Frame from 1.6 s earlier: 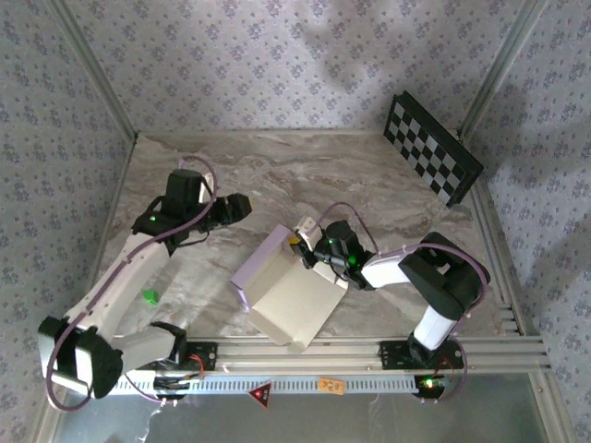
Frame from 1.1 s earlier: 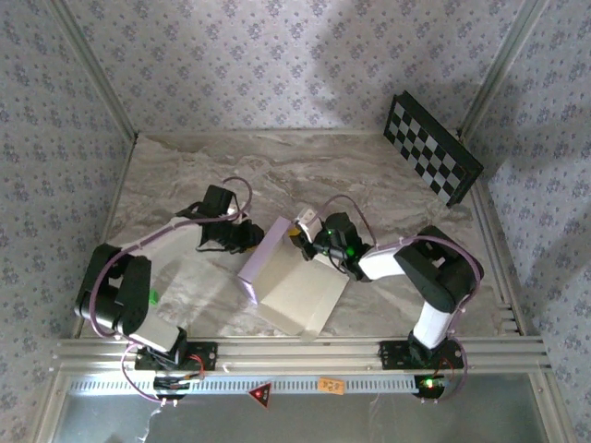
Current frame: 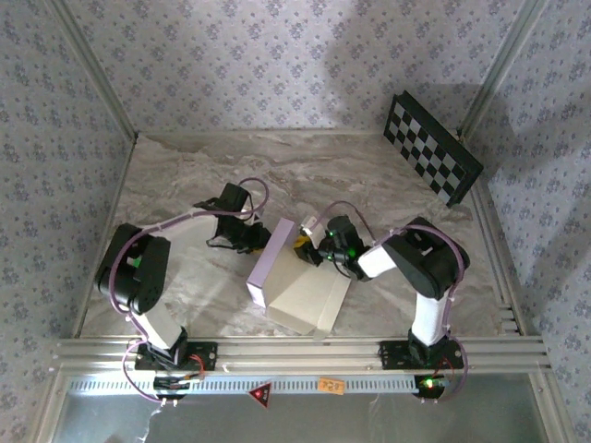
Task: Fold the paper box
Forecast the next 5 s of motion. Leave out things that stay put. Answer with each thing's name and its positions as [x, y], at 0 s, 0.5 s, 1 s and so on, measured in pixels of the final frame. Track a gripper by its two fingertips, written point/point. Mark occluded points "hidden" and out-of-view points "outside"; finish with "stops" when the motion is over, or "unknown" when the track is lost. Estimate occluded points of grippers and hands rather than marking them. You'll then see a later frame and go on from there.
lavender paper box: [296, 278] [301, 278] [306, 278] [306, 275] [305, 271] [304, 267] [325, 264] [322, 264] stops
robot's left gripper: [266, 248]/[271, 247] [269, 250]/[273, 248] [269, 250]/[275, 248] [268, 250]/[275, 248] [270, 243]/[276, 241] [243, 231]/[250, 228] [237, 247]/[244, 244] [249, 252]/[256, 249] [258, 255]/[266, 253] [279, 249]/[291, 249] [289, 252]/[299, 254]
robot's right gripper: [294, 246]/[297, 241] [291, 242]/[292, 242] [292, 244]/[295, 239] [293, 241]/[298, 233] [290, 237]/[291, 237] [295, 228]/[295, 227] [328, 237]/[328, 237] [337, 239]/[338, 237] [323, 234]/[327, 226] [311, 193]/[319, 187] [337, 189]/[347, 187]

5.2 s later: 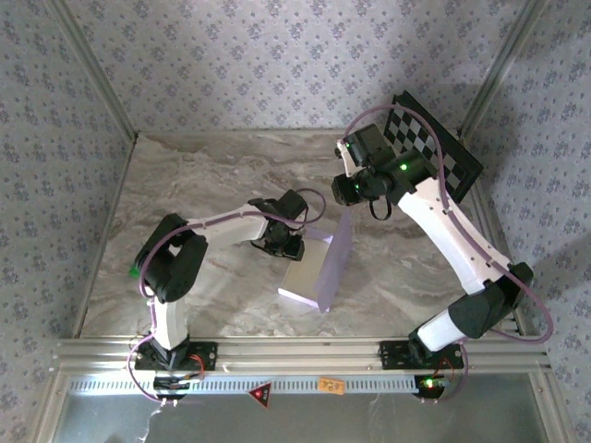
lavender paper box: [318, 264] [315, 262] [312, 260] [309, 258] [309, 258] [306, 258] [309, 250] [300, 246] [294, 245] stops
robot's left gripper: [288, 255]/[296, 257] [291, 255]/[294, 255] [289, 251]/[289, 251] [277, 254]/[285, 253] [264, 240]/[276, 238] [239, 242]/[251, 238] [225, 235]/[238, 232] [214, 238]/[232, 235] [217, 234]/[235, 234] [224, 226]/[238, 228] [223, 233]/[243, 239]
robot's right gripper: [339, 192]/[349, 189] [341, 192]/[351, 189] [345, 191]/[356, 189] [322, 213]/[340, 209] [317, 222]/[334, 217] [325, 222]/[328, 221] [315, 214]/[315, 213] [297, 216]/[297, 215] [290, 206]/[290, 194] [317, 201]/[329, 178] [345, 216]/[362, 203]

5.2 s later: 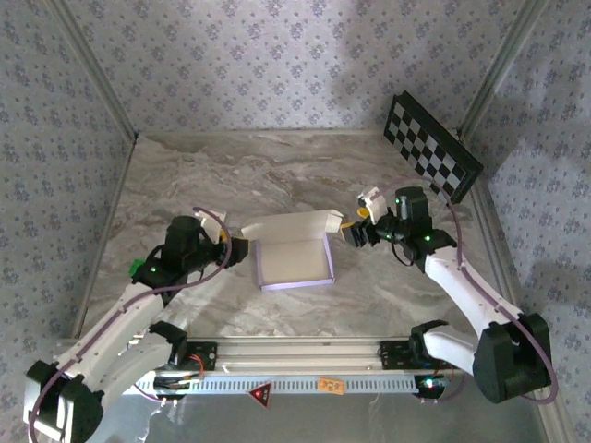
lavender paper box: [294, 247] [294, 247] [294, 246] [293, 234] [293, 221] [294, 205] [292, 205] [291, 219] [290, 232] [280, 237] [276, 240]
robot's left gripper: [228, 234]/[246, 240] [241, 231]/[251, 235] [247, 230]/[250, 231] [247, 226]/[248, 226] [251, 205]/[251, 205] [257, 186]/[257, 186] [255, 187]/[256, 187] [256, 200]/[257, 200] [252, 216]/[254, 217] [237, 227]/[250, 229] [216, 223]/[234, 225]
robot's right gripper: [342, 227]/[358, 213] [333, 229]/[341, 218] [333, 223]/[336, 219] [330, 218]/[330, 218] [329, 199]/[329, 199] [329, 187]/[330, 187] [325, 189]/[325, 189] [326, 203]/[326, 203] [323, 216]/[324, 216] [314, 228]/[314, 228] [309, 231]/[316, 231]

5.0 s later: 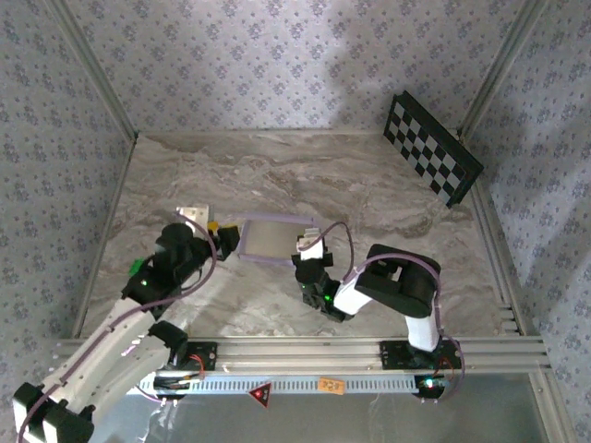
lavender paper box: [276, 240] [276, 240] [277, 239] [277, 240] [277, 241] [279, 239] [279, 238] [282, 237] [288, 240] [294, 258] [292, 262]
robot's left gripper: [216, 224]/[234, 226] [239, 196]/[255, 200] [246, 222]/[260, 224] [251, 239]/[263, 241] [254, 246]/[267, 247] [258, 243]/[269, 242] [242, 227]/[256, 226] [247, 238]/[256, 237] [255, 242]/[259, 242] [257, 269]/[262, 269] [252, 237]/[268, 239]
robot's right gripper: [309, 231]/[315, 230] [313, 240]/[332, 238] [354, 230]/[372, 233] [320, 229]/[337, 227] [297, 244]/[311, 242] [303, 243]/[314, 242] [311, 236]/[326, 236] [313, 236]/[323, 237] [318, 234]/[323, 234] [323, 250]/[329, 250] [320, 245]/[334, 243]

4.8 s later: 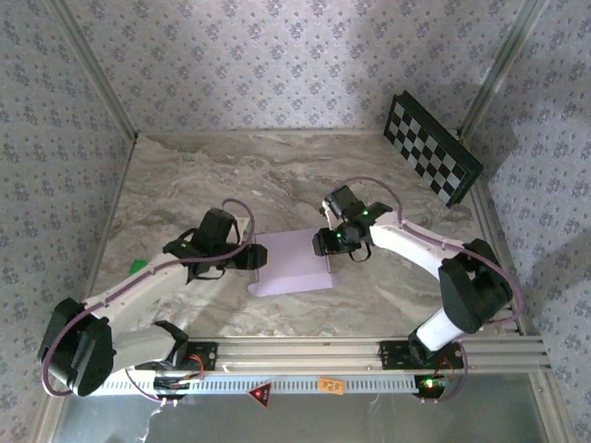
lavender paper box: [292, 262] [292, 262] [292, 262] [292, 262] [291, 261] [292, 260] [292, 253] [294, 246] [298, 247] [301, 250] [305, 253]
robot's left gripper: [251, 256]/[265, 256] [268, 221]/[281, 227] [280, 225]/[290, 230] [282, 229]/[288, 232] [284, 229]/[287, 231] [285, 228]/[288, 229] [285, 225]/[288, 226] [285, 223]/[288, 224] [283, 225]/[287, 227] [273, 219]/[279, 222] [249, 215]/[260, 215]
robot's right gripper: [318, 250]/[332, 248] [323, 245]/[340, 241] [328, 242]/[345, 238] [329, 241]/[347, 237] [317, 256]/[334, 242] [305, 299]/[303, 267] [298, 285]/[292, 253] [295, 270]/[289, 243] [293, 247]/[289, 228] [297, 242]/[294, 229] [305, 253]/[303, 239]

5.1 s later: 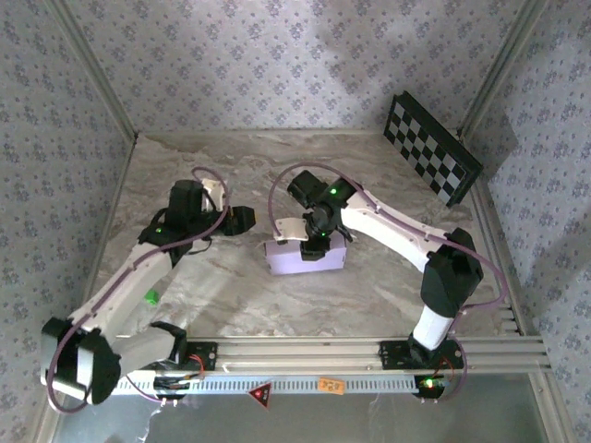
robot's left gripper: [244, 215]/[256, 215] [233, 226]/[248, 224] [243, 245]/[260, 246] [249, 251]/[267, 254] [250, 252]/[267, 255] [247, 250]/[264, 252] [251, 248]/[265, 250] [256, 247]/[265, 249] [261, 247]/[267, 248] [264, 246]/[269, 247] [260, 248]/[265, 249]
robot's right gripper: [305, 256]/[304, 242] [306, 261]/[307, 240] [306, 235]/[319, 215] [335, 241]/[355, 233] [337, 243]/[355, 236] [323, 254]/[333, 234] [317, 253]/[320, 235] [317, 246]/[318, 240] [317, 241]/[317, 241] stops

